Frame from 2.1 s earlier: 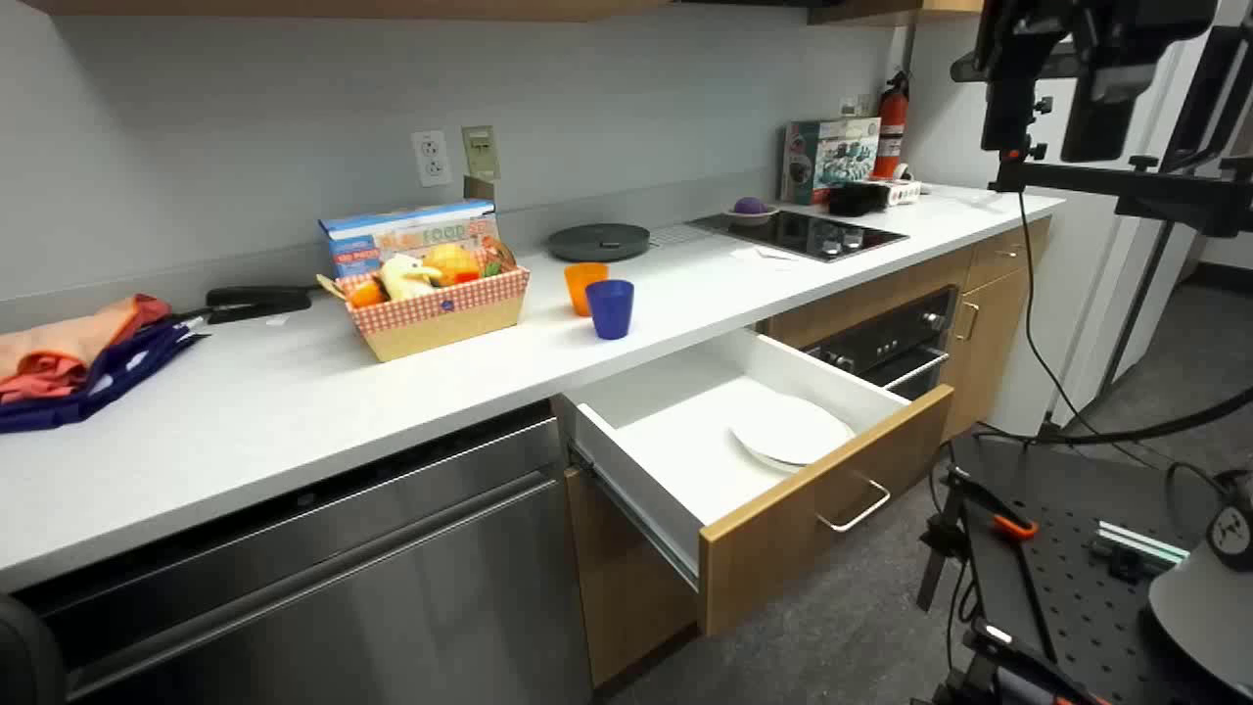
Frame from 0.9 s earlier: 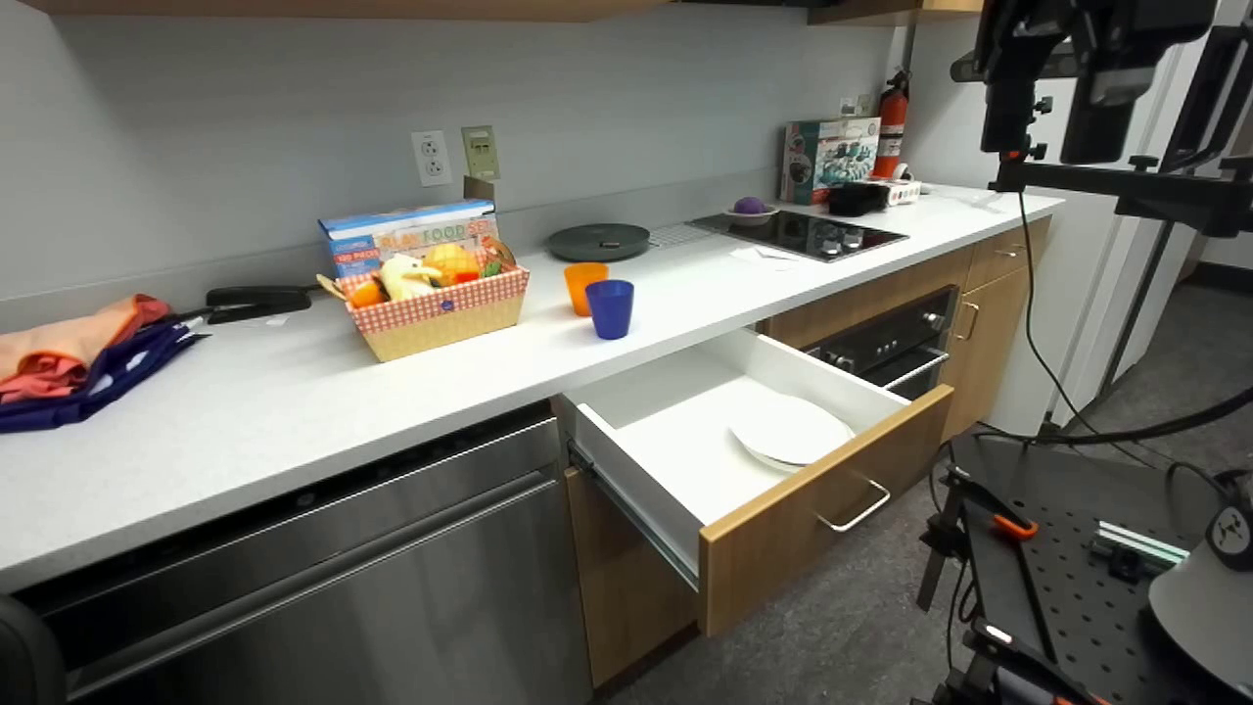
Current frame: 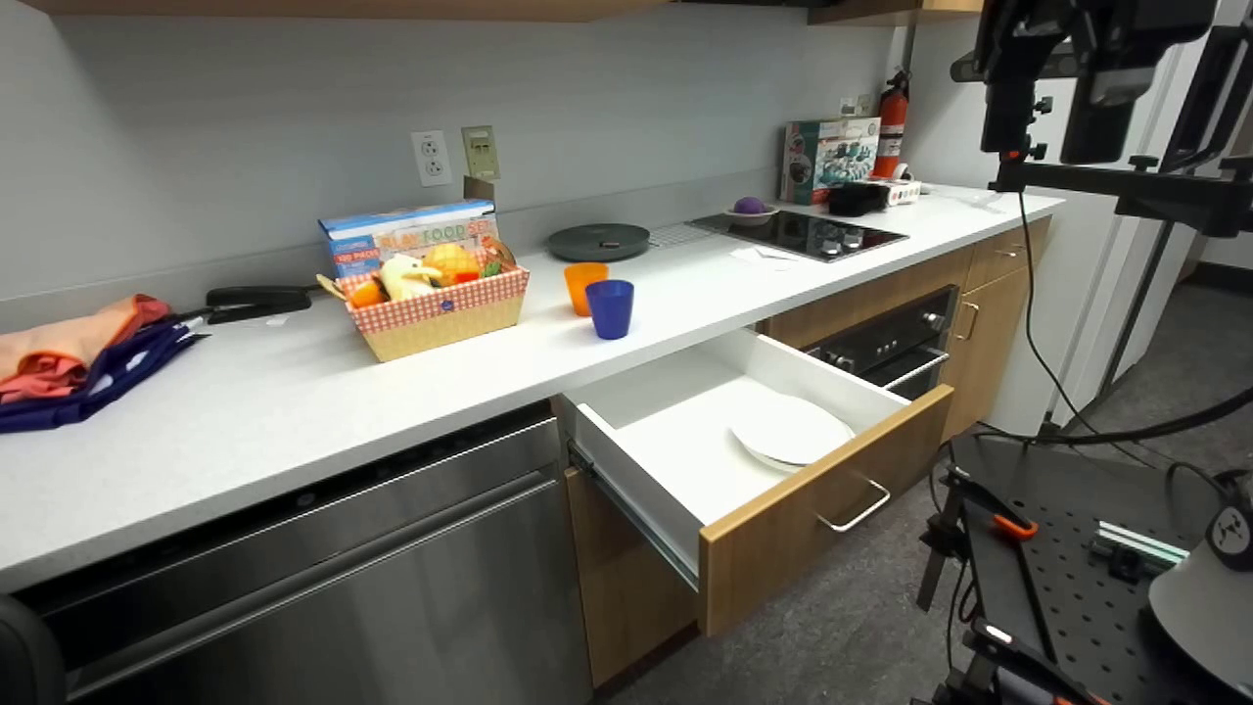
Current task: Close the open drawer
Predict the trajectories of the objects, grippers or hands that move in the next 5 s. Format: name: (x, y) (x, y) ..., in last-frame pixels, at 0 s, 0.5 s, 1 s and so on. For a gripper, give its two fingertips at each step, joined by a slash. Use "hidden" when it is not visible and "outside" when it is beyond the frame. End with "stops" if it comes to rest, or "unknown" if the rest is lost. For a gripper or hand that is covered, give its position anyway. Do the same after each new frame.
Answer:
gripper: (1004, 151)/(1084, 162) (1004, 151)/(1084, 162) (1004, 151)/(1084, 162) (1003, 151)/(1084, 163) (977, 190)/(1035, 210) (910, 254)/(930, 284) (904, 265)/(913, 296) (904, 265)/(912, 297) (923, 277)/(959, 308) (933, 287)/(985, 307) (931, 287)/(983, 306)

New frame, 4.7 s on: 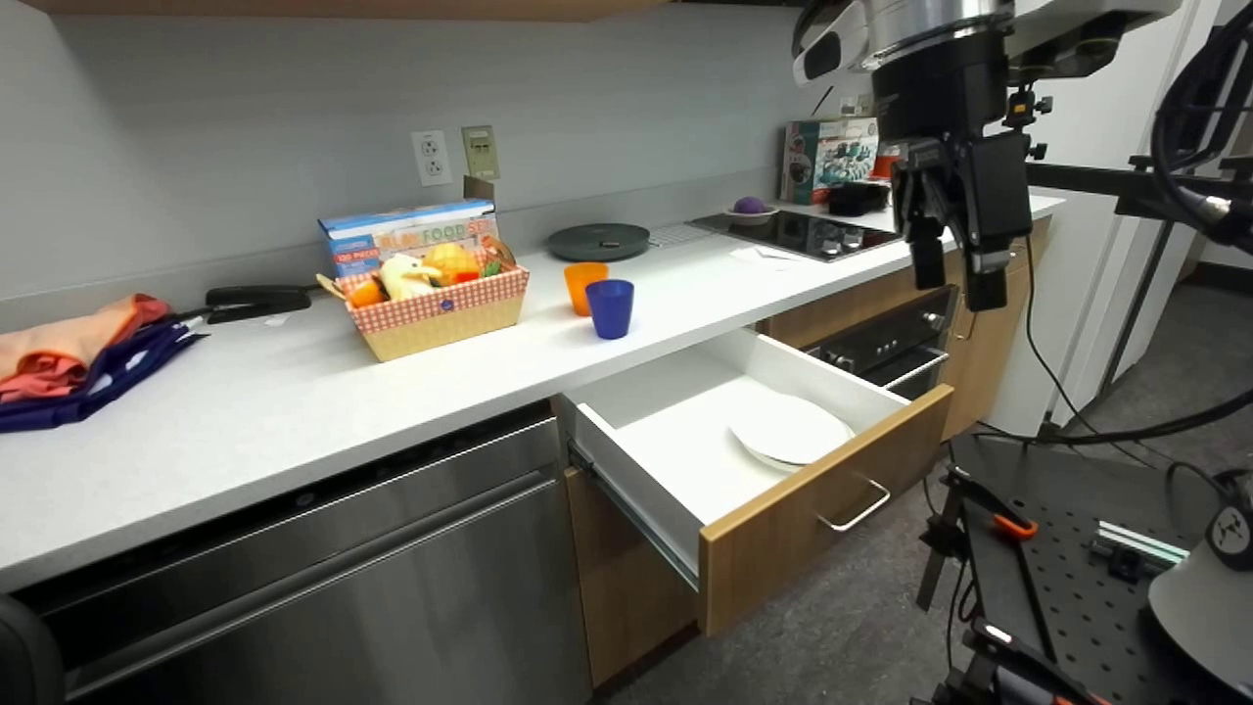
wooden drawer with white interior: (760, 458) (760, 458) (760, 458) (760, 458) (760, 458) (759, 458) (745, 451) (724, 439) (690, 419) (683, 415) (677, 411)
white plate: (791, 433) (791, 433) (791, 433) (791, 433) (791, 433) (790, 432) (778, 424) (756, 411) (720, 389) (713, 384) (707, 380)
gripper: (932, 288)/(983, 308) (931, 287)/(983, 306) (911, 286)/(966, 309) (820, 357)/(855, 403) (821, 432)/(849, 486) (836, 490)/(860, 546) (832, 511)/(853, 569) (781, 480)/(794, 536) (719, 420)/(718, 473) (702, 416)/(692, 469) (748, 449)/(729, 500)

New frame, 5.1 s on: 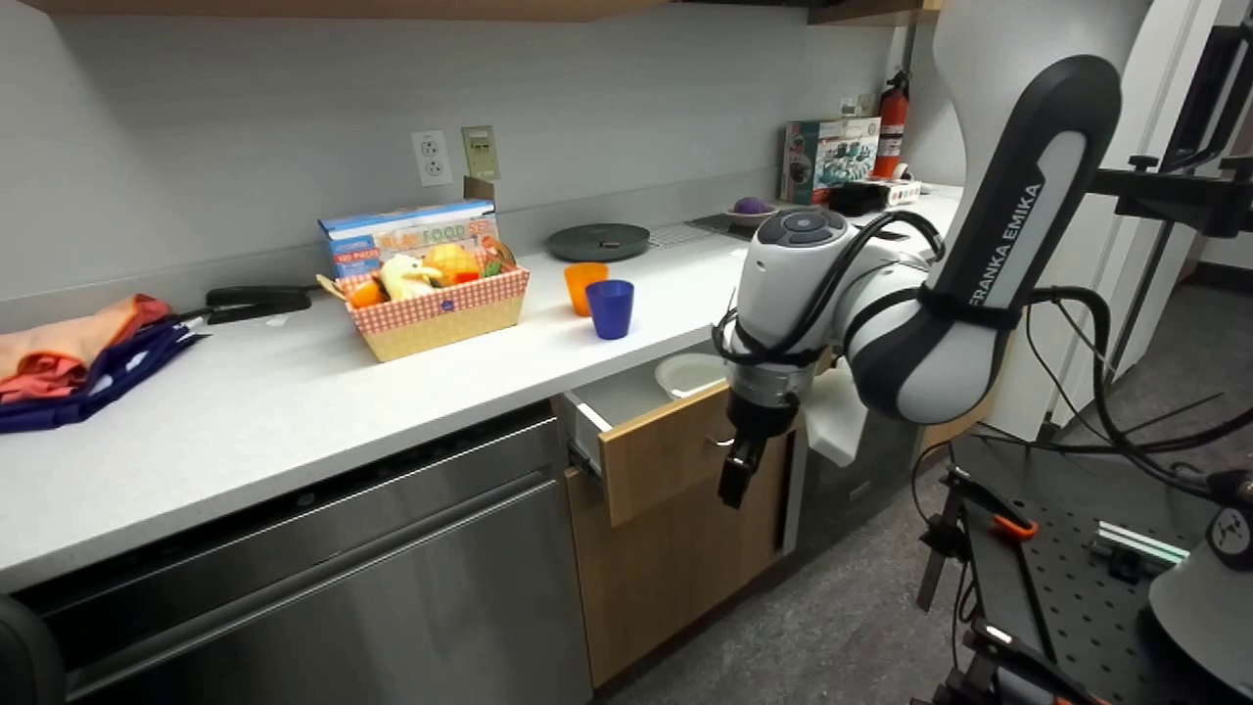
wooden drawer with white interior: (677, 411) (677, 411) (677, 411) (677, 411) (667, 405) (655, 396) (642, 388) stops
gripper: (753, 452)/(732, 502) (762, 452)/(736, 500) (756, 443)/(726, 487) (720, 421)/(677, 451) (698, 424)/(649, 446) (664, 403)/(618, 424) (651, 388)/(607, 410) (673, 375)/(632, 401) (699, 331)/(657, 356) (703, 310)/(661, 335) (704, 311)/(662, 336)

